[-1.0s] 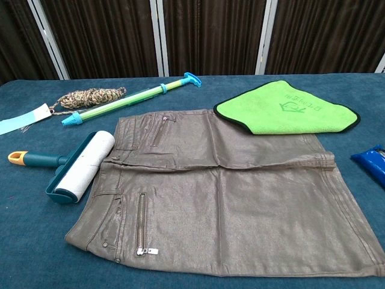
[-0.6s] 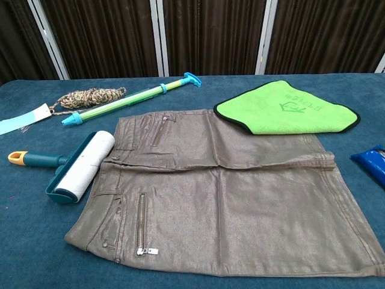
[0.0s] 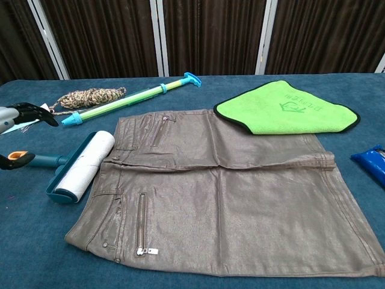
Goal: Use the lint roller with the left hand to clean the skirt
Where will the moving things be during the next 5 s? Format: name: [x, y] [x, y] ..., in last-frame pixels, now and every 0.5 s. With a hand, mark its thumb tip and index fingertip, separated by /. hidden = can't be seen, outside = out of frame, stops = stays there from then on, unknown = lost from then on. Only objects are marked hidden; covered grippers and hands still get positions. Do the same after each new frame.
teal lint roller with white roll: [72, 165] [72, 165] [72, 165] [74, 163] [79, 144] [104, 130] [136, 140] [171, 155] [216, 183] [232, 195] [191, 174]
left five-fingered robot hand: [34, 155]/[58, 125] [45, 167]/[65, 143] [55, 172]/[73, 151] [57, 172]/[56, 153] [60, 146]/[54, 130] [85, 125]/[84, 113] [119, 131]/[120, 120] [154, 144]/[155, 133] [201, 173]/[203, 159] [215, 184]/[220, 169] [173, 164]/[177, 151]

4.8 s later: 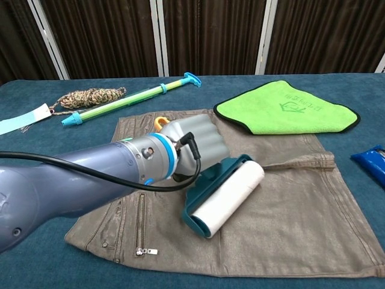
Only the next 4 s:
teal lint roller with white roll: [215, 185] [155, 157] [165, 164] [195, 182] [208, 189] [169, 168] [111, 148] [90, 140] [65, 142]
left five-fingered robot hand: [197, 175]/[202, 161] [137, 147]/[139, 134] [147, 153]/[150, 140] [177, 169]/[181, 156] [191, 174]/[197, 162] [152, 155]/[157, 142] [95, 139]/[98, 126] [72, 136]/[74, 123] [46, 145]/[48, 130]

